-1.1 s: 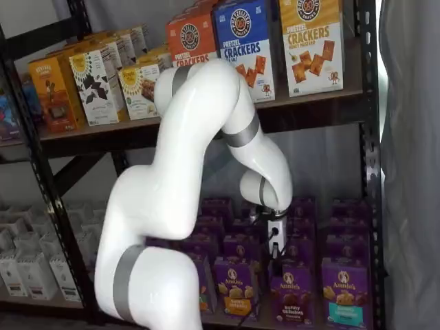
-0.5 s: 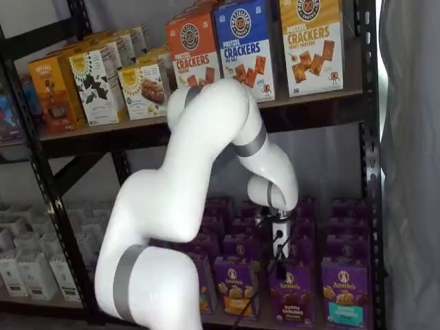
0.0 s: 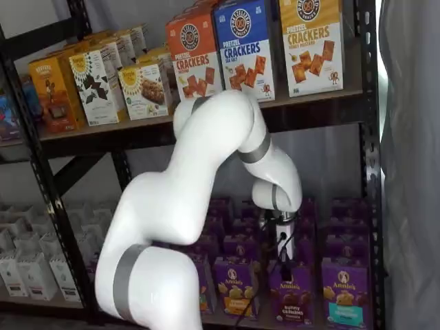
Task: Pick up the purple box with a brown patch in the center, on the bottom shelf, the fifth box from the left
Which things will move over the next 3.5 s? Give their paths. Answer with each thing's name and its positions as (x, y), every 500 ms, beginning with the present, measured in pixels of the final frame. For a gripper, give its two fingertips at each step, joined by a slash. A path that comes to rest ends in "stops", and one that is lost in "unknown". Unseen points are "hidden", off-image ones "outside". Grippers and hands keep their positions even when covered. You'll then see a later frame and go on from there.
gripper: (287, 277)/(289, 257) (288, 283)/(290, 262) (287, 285)/(289, 267) (286, 285)/(288, 269) (286, 283)/(287, 273) (285, 283)/(286, 273) (284, 282)/(285, 275) (278, 284)/(279, 277)

